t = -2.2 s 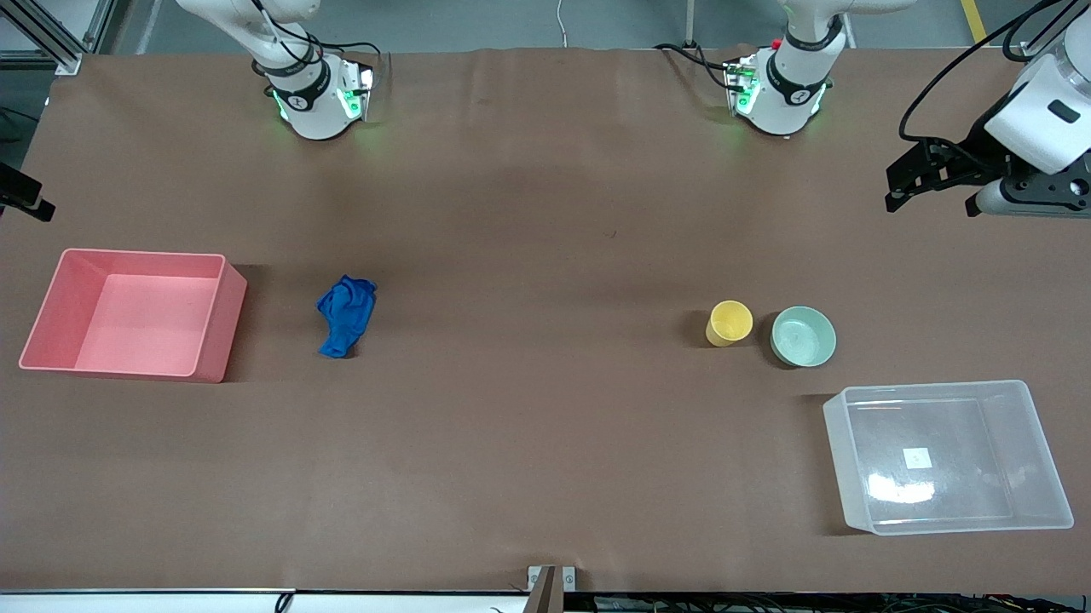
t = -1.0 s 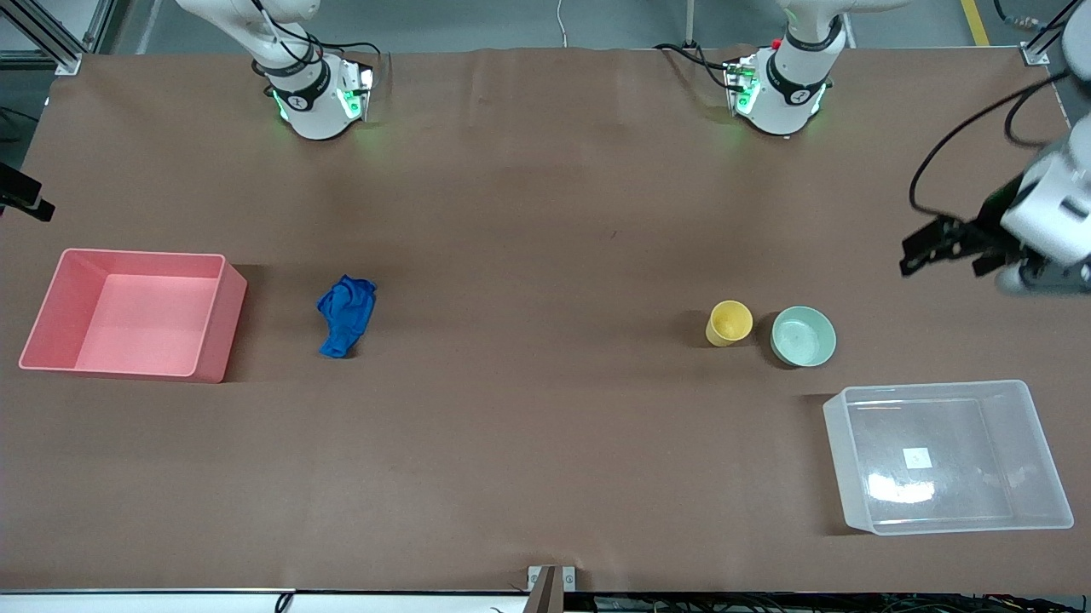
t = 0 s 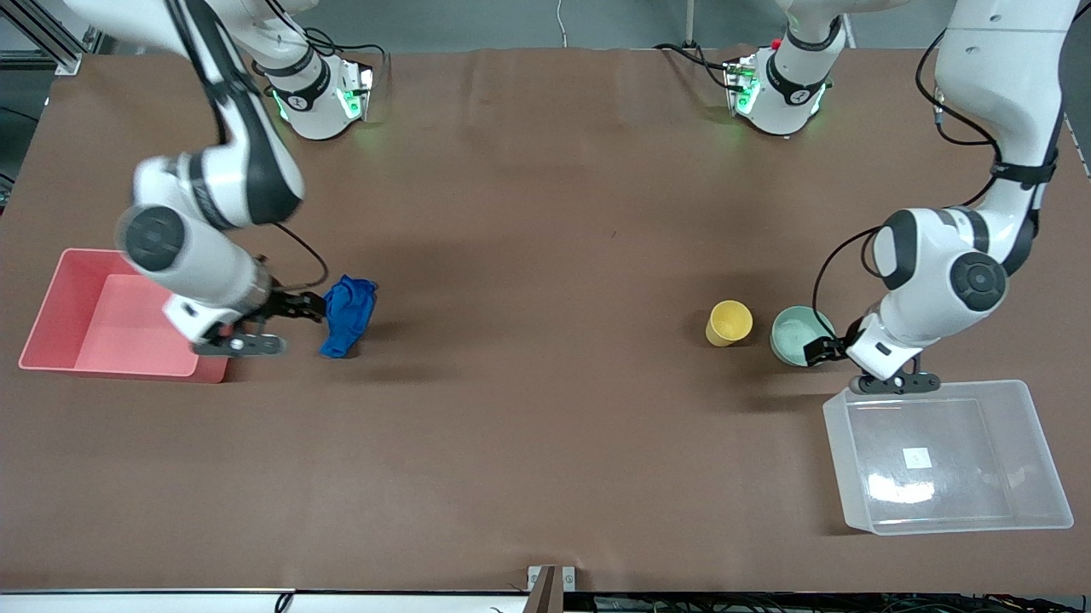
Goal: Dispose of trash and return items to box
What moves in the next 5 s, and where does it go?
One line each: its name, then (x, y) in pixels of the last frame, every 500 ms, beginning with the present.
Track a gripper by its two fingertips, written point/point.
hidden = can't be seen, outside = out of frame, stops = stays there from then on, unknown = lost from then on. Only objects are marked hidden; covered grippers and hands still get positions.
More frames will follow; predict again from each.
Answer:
crumpled blue cloth: (346, 315) (346, 315) (344, 315) (262, 310) (178, 305) (128, 304) (150, 311) (172, 318) stops
mint green bowl: (803, 335) (801, 335) (793, 335) (835, 362) (879, 390) (907, 414) (900, 429) (894, 444) stops
robot's left gripper: (810, 362)/(855, 361) (796, 352)/(837, 352) (807, 351)/(820, 351) (822, 353)/(824, 353) (891, 377)/(893, 378) (945, 429)/(947, 430) (932, 450)/(934, 450) (917, 450)/(922, 451) (932, 452)/(975, 455) (864, 390)/(922, 398) (764, 330)/(815, 338)
robot's right gripper: (265, 316)/(317, 315) (310, 329)/(351, 327) (332, 326)/(345, 326) (317, 325)/(322, 326) (164, 314)/(169, 314) (124, 316)/(130, 315) (154, 321)/(167, 319) (93, 319)/(145, 317) (28, 253)/(91, 261) outside/(34, 196) outside/(41, 197)

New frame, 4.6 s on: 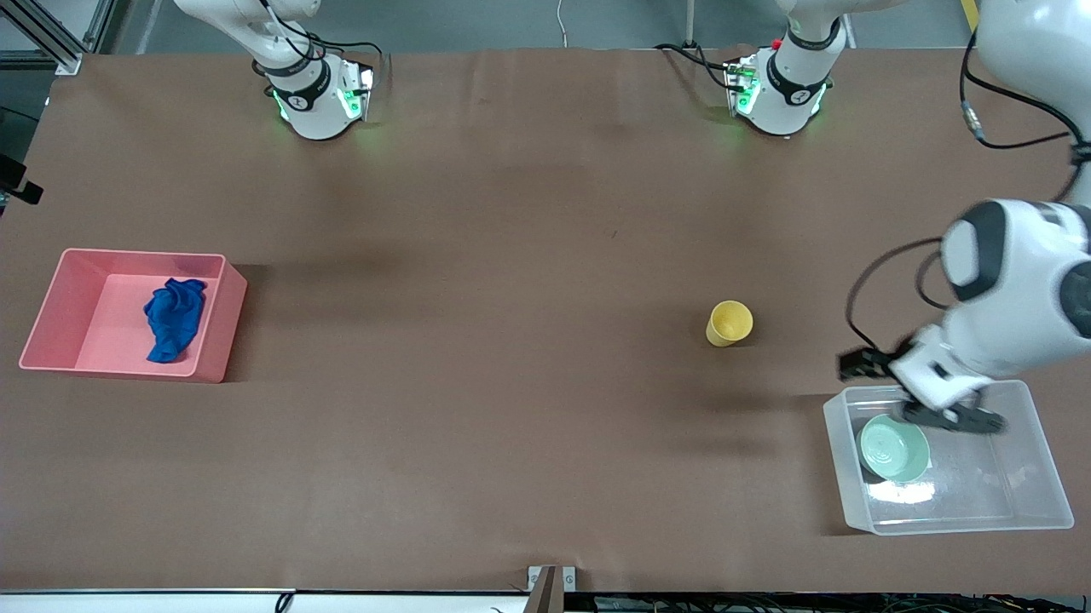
yellow cup: (730, 322) (730, 322) (730, 322) (730, 322) (730, 322) (743, 332) (790, 360) (848, 394) (907, 428) (906, 443) (907, 456)
robot's left gripper: (845, 378)/(901, 386) (760, 329)/(810, 337) (742, 334)/(788, 342) (734, 332)/(779, 340) (738, 320)/(771, 327) (758, 331)/(761, 332) (827, 361)/(829, 361) (901, 406)/(904, 407) (932, 434)/(934, 435) (930, 448)/(932, 448) (930, 453)/(953, 457)

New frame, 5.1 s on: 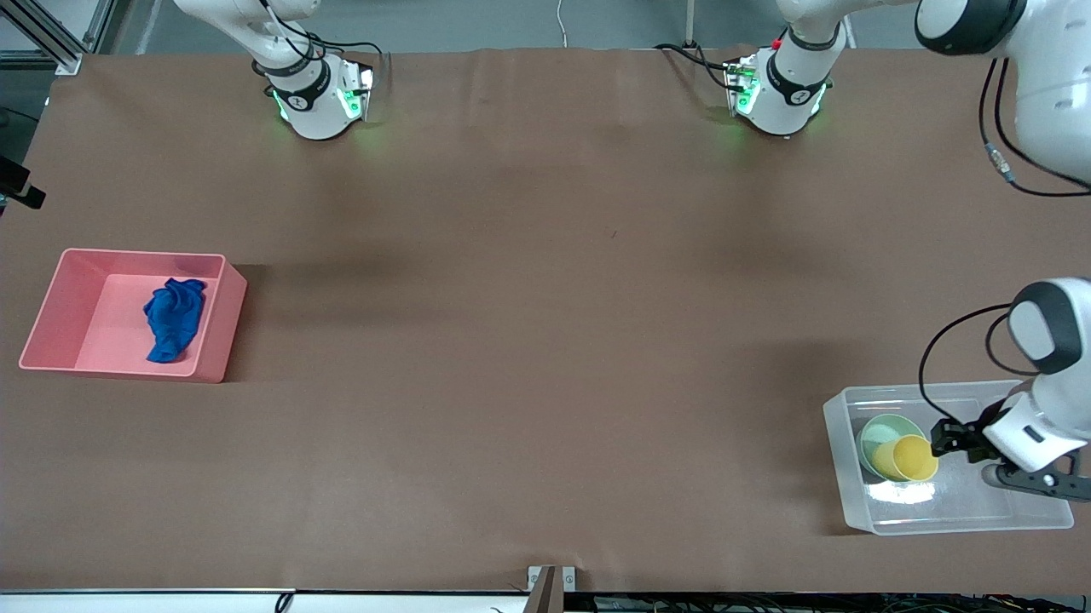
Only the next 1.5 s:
robot's left gripper: (935, 452)/(965, 457) (917, 395)/(987, 407) (927, 290)/(1003, 298) (943, 212)/(1022, 217)

